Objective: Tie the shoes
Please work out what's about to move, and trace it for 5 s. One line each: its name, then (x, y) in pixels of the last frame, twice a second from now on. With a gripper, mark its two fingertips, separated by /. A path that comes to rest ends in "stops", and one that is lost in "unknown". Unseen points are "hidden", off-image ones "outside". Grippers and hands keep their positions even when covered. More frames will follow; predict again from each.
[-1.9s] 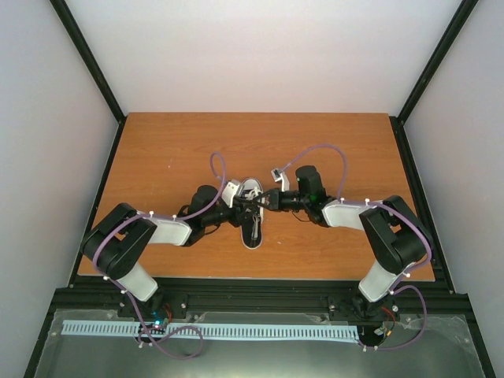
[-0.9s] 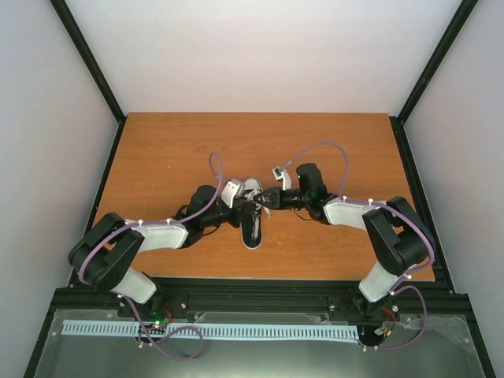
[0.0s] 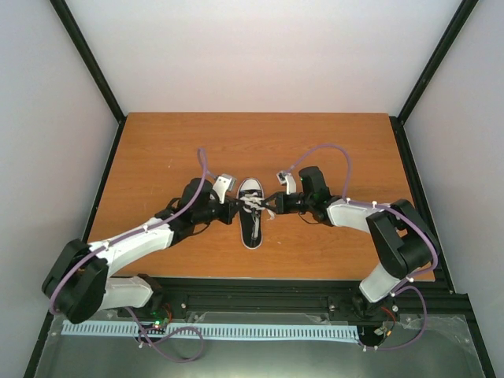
white shoelace: (254, 205) (253, 206) (252, 206) (254, 208) (254, 209) (253, 209) (246, 206) stops
robot's left gripper: (244, 203)/(244, 203) (236, 205)/(236, 205) (229, 204)/(229, 204) (234, 217)/(237, 217) (229, 217)/(239, 218) (235, 212)/(235, 212) (223, 199)/(223, 199) (218, 208)/(218, 208) (222, 210)/(222, 210) stops
robot's right gripper: (262, 204)/(262, 204) (263, 205)/(263, 205) (261, 208)/(261, 208) (264, 209)/(264, 209) (264, 210)/(264, 210) (265, 211)/(265, 211) (264, 206)/(276, 205) (270, 218)/(283, 216) (263, 213)/(273, 210) (262, 211)/(265, 209) (280, 207)/(280, 207)

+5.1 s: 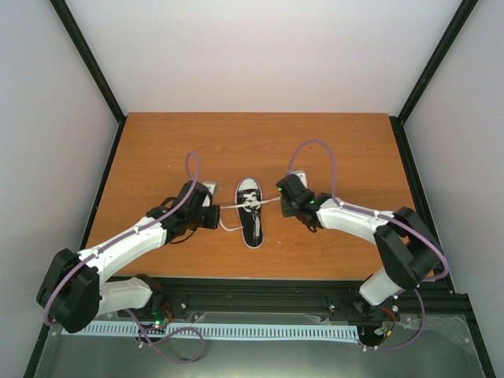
robot's left gripper: (217, 212)/(217, 212) (205, 224)/(205, 224) (208, 226)/(223, 227) (229, 220)/(239, 224) (239, 214)/(246, 218) (243, 216)/(244, 216) (253, 209)/(253, 209) (253, 208)/(253, 208) (254, 207)/(254, 207) (257, 205)/(257, 205) (258, 206)/(258, 206)
robot's right gripper: (294, 200)/(294, 200) (324, 211)/(324, 211) (316, 206)/(316, 206) (312, 206)/(313, 206) (312, 206)/(312, 206) (312, 206)/(312, 206) (307, 190)/(307, 190) (251, 167)/(262, 167) (271, 199)/(285, 197) (258, 214)/(269, 206) (252, 213)/(260, 207)

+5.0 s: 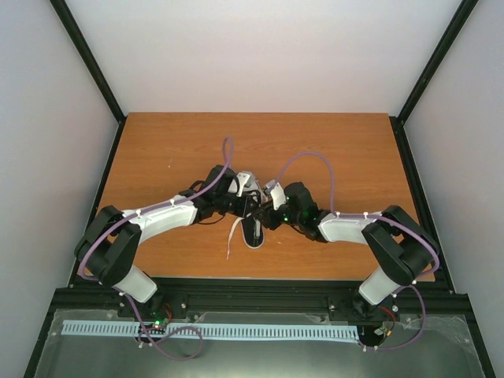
white shoelace: (250, 206) (250, 206) (250, 206) (249, 206) (249, 206) (249, 206) (248, 207) (247, 209) (248, 213) (249, 217) (249, 219)
robot's left gripper: (258, 206)/(258, 206) (259, 205)/(259, 205) (246, 198)/(256, 200) (232, 192)/(242, 191) (236, 192)/(244, 191) (237, 189)/(243, 187) (239, 187)/(239, 187) (229, 194)/(229, 194) (251, 230)/(251, 230) (264, 240)/(264, 240) (244, 226)/(260, 227)

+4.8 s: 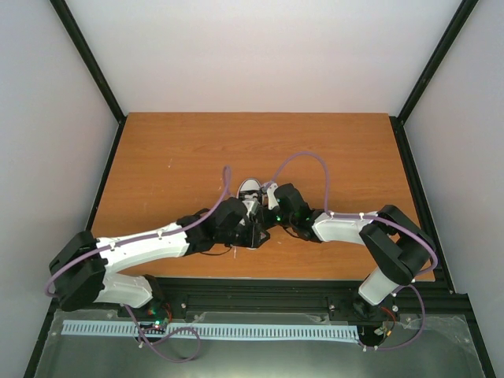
robot's left gripper: (260, 236)/(269, 237) (235, 213)/(248, 213) (250, 201)/(259, 202) (251, 205)/(257, 205) (253, 205)/(253, 205) stops
robot's right gripper: (252, 212)/(253, 212) (253, 213)/(253, 213) (252, 213)/(253, 213) (252, 213)/(253, 213) (253, 213)/(254, 213) (258, 222)/(266, 217) (257, 245)/(264, 239) (263, 239)/(263, 239) (276, 244)/(280, 244) (271, 234)/(283, 232) (262, 236)/(271, 232)

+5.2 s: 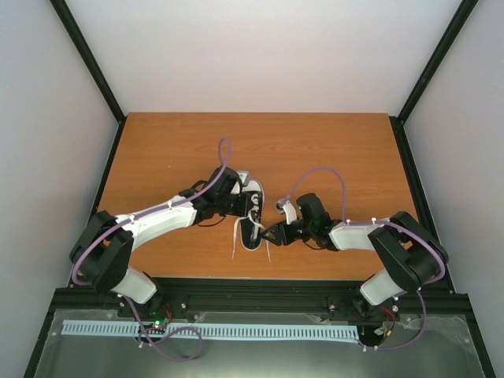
robot's left gripper: (252, 204)/(252, 204) (254, 203)/(254, 203) (257, 202)/(257, 202) (258, 202)/(258, 202) (255, 211)/(255, 211) (245, 230)/(247, 231) (234, 225)/(244, 227) (244, 214)/(249, 215) (247, 212)/(247, 212) stops
robot's right gripper: (261, 235)/(270, 231) (261, 231)/(262, 231) (261, 222)/(261, 222) (259, 220)/(260, 220) (266, 219)/(266, 219) (261, 215)/(262, 215) (259, 216)/(260, 216) (259, 216)/(260, 216) (259, 216)/(260, 216) (252, 211)/(253, 211) (251, 214)/(251, 214)

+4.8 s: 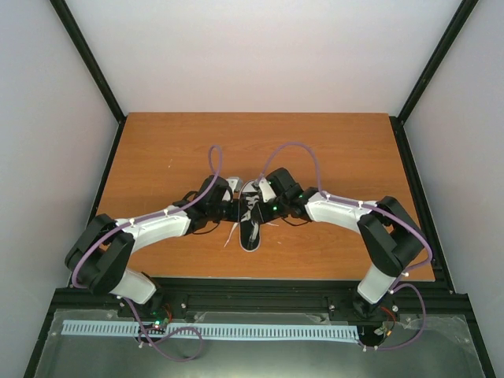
robot's left gripper: (247, 208)/(247, 208) (246, 212)/(246, 212) (248, 213)/(248, 213) (245, 215)/(249, 215) (234, 206)/(240, 206) (241, 210)/(246, 209) (242, 210)/(247, 210) (242, 210)/(247, 209) (244, 212)/(250, 211) (246, 211)/(250, 210) (249, 214)/(252, 213)

